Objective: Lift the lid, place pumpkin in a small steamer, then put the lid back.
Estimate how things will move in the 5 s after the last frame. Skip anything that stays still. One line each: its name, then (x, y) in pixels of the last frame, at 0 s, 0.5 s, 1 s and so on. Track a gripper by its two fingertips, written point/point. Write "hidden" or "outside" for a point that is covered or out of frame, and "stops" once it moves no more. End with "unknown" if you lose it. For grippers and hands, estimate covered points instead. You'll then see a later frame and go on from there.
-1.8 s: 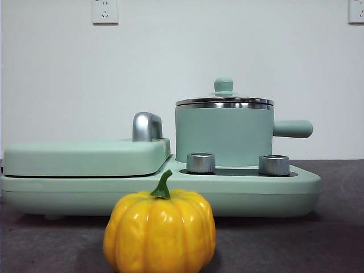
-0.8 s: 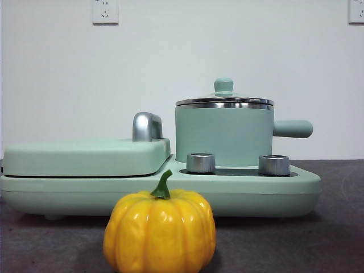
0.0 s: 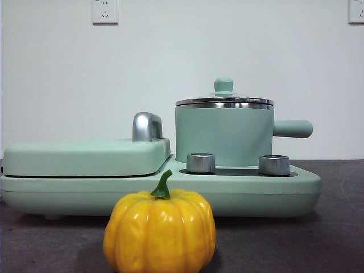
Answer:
left gripper: outside outside outside (74, 5)/(71, 9) (98, 11)/(89, 17) (111, 4)/(94, 15) (148, 7)/(130, 19) (188, 36)/(169, 46) (217, 56)/(197, 64) (235, 74)/(215, 81) (237, 85)/(218, 90)

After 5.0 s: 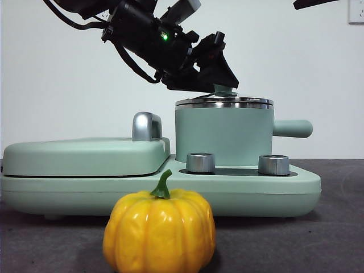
glass lid with green knob: (225, 97) (225, 97) (222, 94) (189, 63) (150, 37) (95, 26) (73, 25) (69, 24) stops
small orange pumpkin: (160, 230) (160, 230) (160, 230) (160, 230) (160, 230) (160, 230) (160, 230) (160, 230) (160, 230) (164, 232) (198, 229)
left gripper: (237, 85)/(218, 90) (235, 86)/(227, 90) (232, 83)/(224, 87) (201, 48)/(194, 51) (164, 18)/(157, 22) (113, 5)/(107, 9) (94, 4)/(87, 9) (90, 4)/(83, 9) stops
right gripper: (293, 3)/(296, 8) (293, 3)/(296, 8) (293, 3)/(296, 8) (291, 1)/(295, 10) (279, 0)/(286, 12) (240, 1)/(253, 21) (189, 76)/(207, 85) (168, 177)/(187, 167) (158, 226)/(180, 206) (165, 230)/(183, 213) (197, 221)/(218, 204)

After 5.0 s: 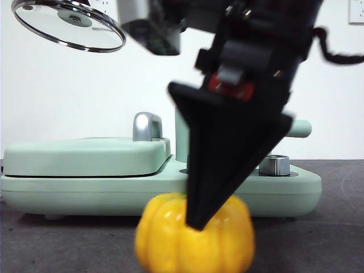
small orange pumpkin: (195, 234) (270, 114) (290, 36) (268, 30) (239, 62) (220, 100) hidden hidden hidden hidden hidden
right gripper: (195, 227)/(215, 209) (261, 81)/(302, 81) (275, 9)/(325, 12) (252, 9)/(298, 12) (224, 43)/(262, 46) (205, 87)/(238, 86) (205, 119)/(237, 117) (204, 131)/(236, 129) (202, 121)/(238, 120) (209, 50)/(249, 56) (271, 32)/(311, 40)

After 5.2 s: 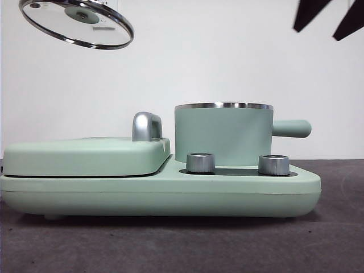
glass lid with green knob: (76, 21) (104, 12) (163, 20) (203, 46) (221, 72) (222, 88) (224, 91) (223, 94) (223, 94) (225, 92) (222, 94)
left gripper: (96, 0)/(89, 5) outside outside (226, 38)/(219, 43) (231, 57)/(223, 62) (233, 76)/(226, 80) (235, 80)/(228, 83) (234, 86)/(227, 89) (235, 86)/(228, 89) (236, 82)/(229, 86) (233, 83)/(225, 87)
right gripper: (297, 30)/(337, 39) (347, 11)/(363, 22) outside outside outside outside outside outside outside outside outside

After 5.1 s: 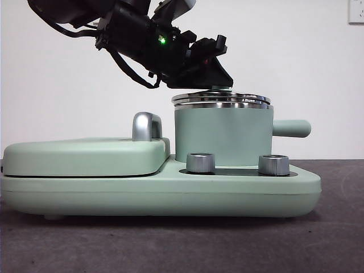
left gripper: (232, 84)/(225, 87) (235, 80)/(228, 84) (236, 82)/(228, 85) (233, 86)/(226, 89) (204, 49)/(183, 59) (122, 84)/(98, 99) (79, 68)/(56, 84) (62, 60)/(59, 64) (33, 71)/(30, 75) outside outside
right gripper: outside outside outside outside outside (344, 30)/(363, 45) (300, 54)/(334, 67) (309, 58)/(317, 62) stops

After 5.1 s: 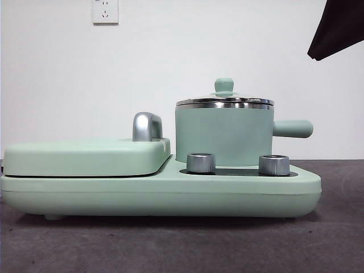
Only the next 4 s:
right gripper: (309, 55)/(317, 59) (357, 70)/(362, 74) outside outside outside outside outside outside outside

